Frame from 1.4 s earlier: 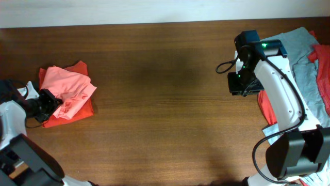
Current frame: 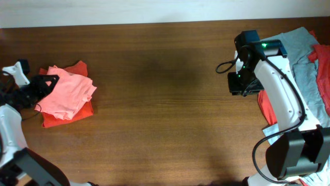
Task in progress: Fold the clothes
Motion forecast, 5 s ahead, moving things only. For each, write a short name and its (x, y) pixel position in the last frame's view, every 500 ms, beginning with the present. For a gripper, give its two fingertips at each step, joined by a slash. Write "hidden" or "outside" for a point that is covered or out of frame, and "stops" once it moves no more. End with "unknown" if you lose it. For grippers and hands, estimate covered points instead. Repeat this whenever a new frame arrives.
robot's left gripper: (56, 80)/(59, 77) (58, 103)/(60, 100) (50, 100)/(52, 96) (62, 69)/(85, 66) (86, 88)/(111, 87) (86, 108)/(115, 110) (87, 114)/(115, 115) stops
robot's right gripper: (235, 93)/(244, 93) (235, 94)/(244, 93) (235, 94)/(244, 93) (220, 79)/(244, 79) (231, 78)/(259, 80) (244, 112)/(275, 114) (245, 121)/(275, 122) (246, 132)/(276, 133) (233, 111)/(260, 109) (230, 113)/(256, 111) (230, 113)/(256, 111)

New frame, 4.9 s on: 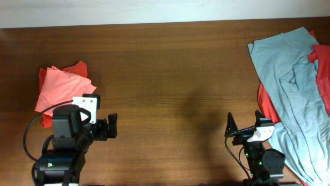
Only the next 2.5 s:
robot's left gripper: (87, 114)/(116, 115) (89, 125)/(117, 127) (85, 118)/(113, 118) stops

